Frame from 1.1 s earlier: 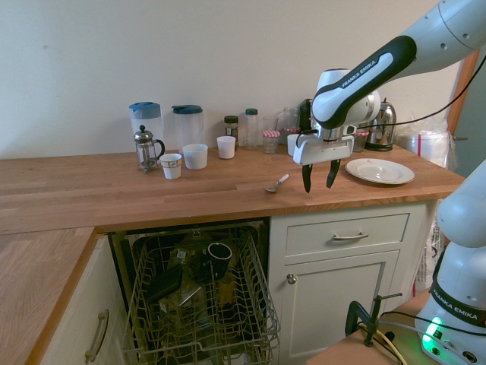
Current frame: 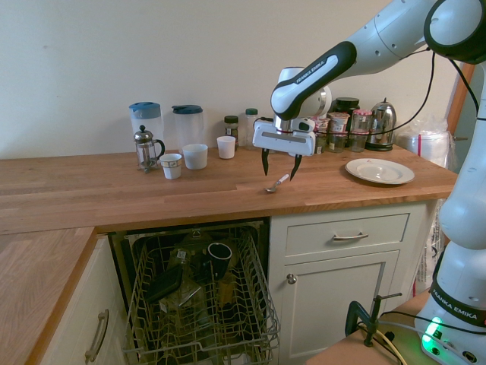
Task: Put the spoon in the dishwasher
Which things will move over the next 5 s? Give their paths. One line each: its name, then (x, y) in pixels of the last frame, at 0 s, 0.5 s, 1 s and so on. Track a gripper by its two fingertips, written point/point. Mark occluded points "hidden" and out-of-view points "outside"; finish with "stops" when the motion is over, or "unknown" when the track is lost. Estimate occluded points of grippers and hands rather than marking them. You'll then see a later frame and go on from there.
metal spoon with white handle: (277, 184) (277, 184) (277, 184) (277, 184) (277, 184) (277, 184) (277, 185) (269, 185) (255, 216) (241, 247) (232, 275)
robot gripper: (267, 176)/(290, 180) (268, 176)/(289, 182) (267, 181)/(288, 188) (267, 182)/(286, 189) (269, 185)/(283, 190) (272, 186)/(279, 189) (273, 188)/(276, 189) (267, 188)/(269, 189) (253, 221)/(256, 221) (239, 253)/(242, 253) (230, 282)/(233, 281)

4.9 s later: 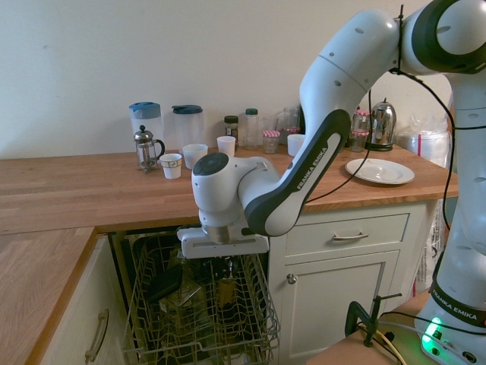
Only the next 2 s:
metal spoon with white handle: (230, 270) (235, 289) (233, 306) (234, 312) (236, 319)
robot gripper: (229, 277)/(232, 277) (234, 295)/(238, 294) (232, 309)/(236, 309) (226, 304)/(240, 301) (220, 299)/(244, 294)

